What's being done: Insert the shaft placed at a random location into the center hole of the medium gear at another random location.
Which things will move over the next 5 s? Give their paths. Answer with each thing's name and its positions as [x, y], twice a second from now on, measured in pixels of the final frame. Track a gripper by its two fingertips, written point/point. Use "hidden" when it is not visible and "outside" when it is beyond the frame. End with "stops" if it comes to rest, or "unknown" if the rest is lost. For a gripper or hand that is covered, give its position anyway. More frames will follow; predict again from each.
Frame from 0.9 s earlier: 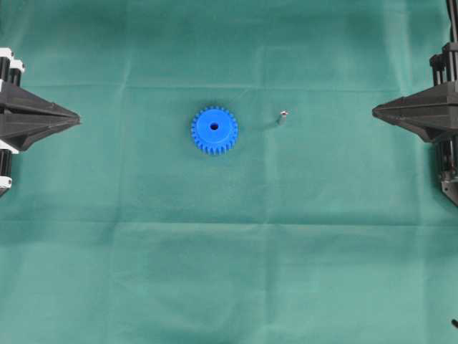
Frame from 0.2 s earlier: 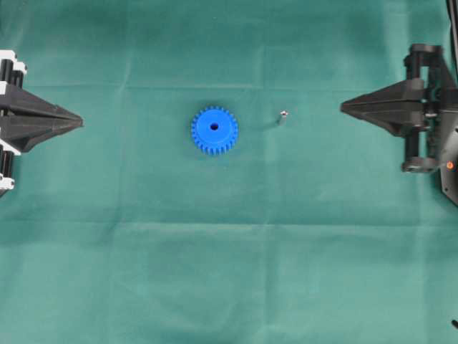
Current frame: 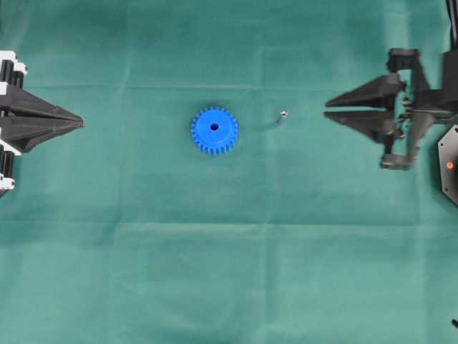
small metal shaft: [283, 118] [283, 118] [283, 118] [283, 118] [283, 118] [283, 103] [283, 103] [260, 108] [237, 112] [214, 117] [214, 120]
robot's left gripper: [62, 107]/[61, 112] [63, 108]/[63, 113] [65, 109]/[64, 114] [67, 111]/[66, 116] stops
robot's right gripper: [319, 117]/[321, 96] [287, 129]/[293, 90] [277, 131]/[284, 95] [273, 128]/[279, 99] [275, 116]/[277, 111] [277, 102]/[278, 96] [277, 101]/[278, 95] [243, 106]/[244, 100] [209, 113]/[210, 107] [205, 116]/[206, 110] [204, 119]/[205, 113]

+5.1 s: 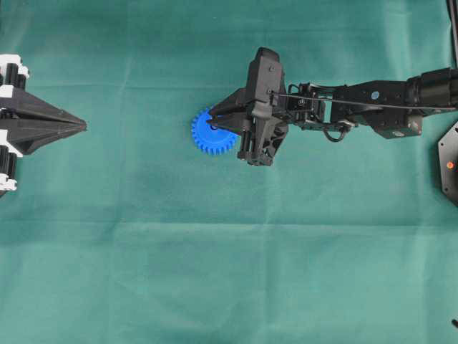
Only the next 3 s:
robot's right gripper: [204, 119]/[205, 113] [204, 122]/[205, 117] [204, 126]/[205, 120] [204, 125]/[205, 120] [201, 142]/[206, 108] [199, 134]/[205, 98] [204, 124]/[210, 86]

